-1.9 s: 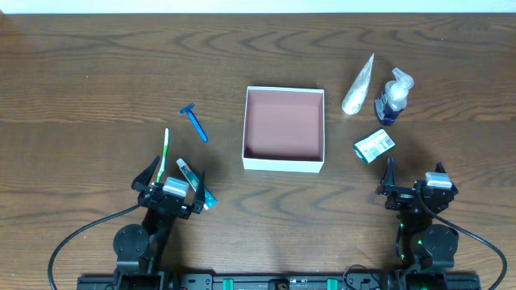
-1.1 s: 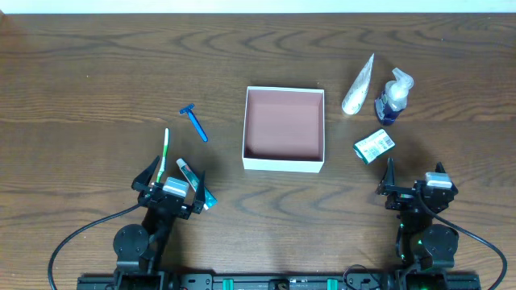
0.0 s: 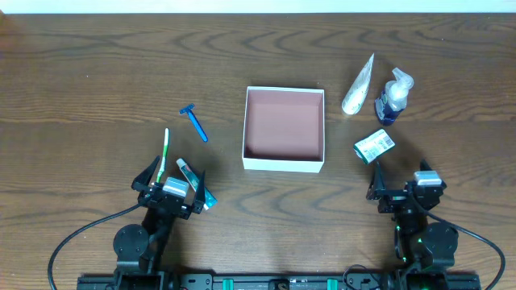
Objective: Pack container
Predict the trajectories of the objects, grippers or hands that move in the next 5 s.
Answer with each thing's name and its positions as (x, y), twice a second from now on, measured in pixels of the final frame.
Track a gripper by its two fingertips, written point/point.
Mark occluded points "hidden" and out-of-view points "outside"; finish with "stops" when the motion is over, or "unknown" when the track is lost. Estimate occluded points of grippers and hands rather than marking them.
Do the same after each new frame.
white cosmetic tube: (359, 87) (359, 87) (359, 87) (359, 87) (359, 87) (359, 87) (359, 87) (338, 87) (312, 87) (285, 87) (268, 94)
robot's right gripper: (376, 162)/(420, 161) (374, 157)/(418, 156) (365, 88)/(412, 79) (347, 63)/(387, 65) (353, 69)/(391, 76) (363, 69)/(382, 74) (368, 71)/(368, 71) (369, 71)/(369, 71) (381, 48)/(381, 48) (300, 74)/(300, 74) (269, 80)/(269, 80)

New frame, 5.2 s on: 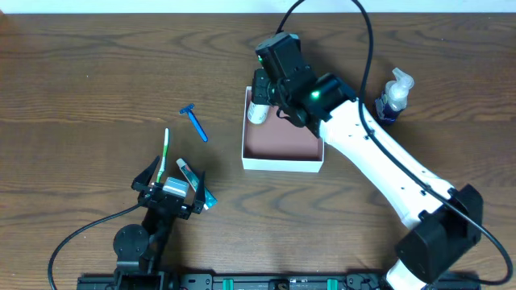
robot's right gripper: (265, 81)/(265, 81) (269, 75)/(269, 75) (267, 75)/(267, 75) (247, 72)/(271, 75) (301, 49)/(334, 53) (370, 60)/(419, 62) (386, 78)/(429, 74) (377, 88)/(411, 83) (385, 89)/(397, 86) (383, 82)/(400, 79) (388, 79)/(395, 78)

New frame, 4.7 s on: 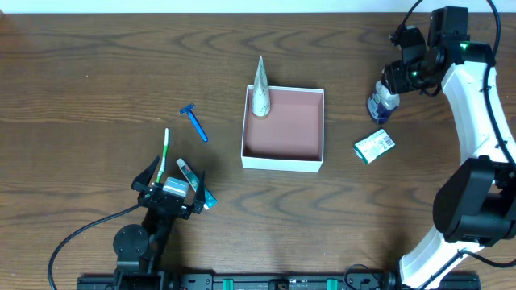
blue soap pump bottle: (385, 97) (384, 96) (391, 82) (389, 74) (352, 84) (315, 94) (285, 102) (281, 102) stops
robot's right gripper: (384, 81)/(399, 77) (387, 79)/(396, 77) (392, 70)/(401, 69) (401, 52)/(413, 52) (331, 63)/(342, 64) (291, 75)/(301, 75) (284, 80)/(293, 80) (278, 78)/(287, 79) (262, 79)/(297, 79) (291, 63)/(336, 62) (376, 109)/(428, 115)

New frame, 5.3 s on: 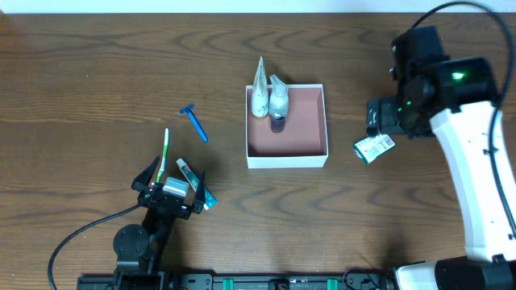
green and white soap packet: (374, 146) (374, 146) (374, 146) (374, 146) (375, 148) (378, 152) (381, 155) (384, 165) (386, 166) (387, 153) (387, 153)
robot's right gripper: (374, 129)/(423, 127) (360, 172)/(395, 154) (364, 142)/(400, 127) (354, 143)/(385, 126) (350, 153)/(380, 136) (360, 154)/(391, 143) (360, 151)/(395, 155) (367, 157)/(402, 172) (374, 153)/(408, 169) (384, 136)/(421, 154) (375, 130)/(413, 137)

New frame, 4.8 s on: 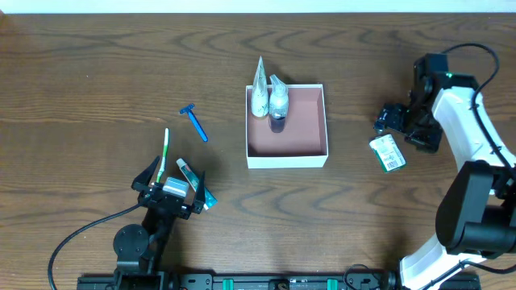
green and white soap packet: (387, 153) (386, 154) (386, 155) (383, 155) (369, 141) (342, 114) (322, 98) (317, 102) (312, 106) (308, 110) (302, 113)
robot's right gripper: (379, 130)/(416, 144) (370, 147)/(406, 146) (369, 152)/(391, 148) (371, 151)/(388, 151) (358, 141)/(373, 143) (339, 107)/(350, 109) (288, 96)/(300, 95) (287, 99)/(303, 99) (297, 102)/(314, 102) (298, 106)/(315, 106) (290, 109)/(310, 109)

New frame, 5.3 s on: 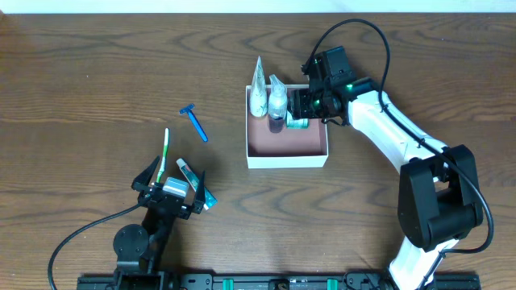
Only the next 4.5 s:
robot's left gripper: (161, 156)/(203, 170) (161, 156)/(203, 170) (161, 156)/(203, 170) (161, 156)/(203, 170) (164, 159)/(204, 169) (169, 135)/(208, 143) (182, 154)/(215, 147) (181, 170)/(206, 155) (179, 172)/(198, 160) (184, 172)/(195, 166)
robot's right gripper: (289, 107)/(309, 106) (286, 100)/(310, 99) (334, 50)/(378, 53) (417, 61)/(461, 79) (421, 65)/(465, 84) stops

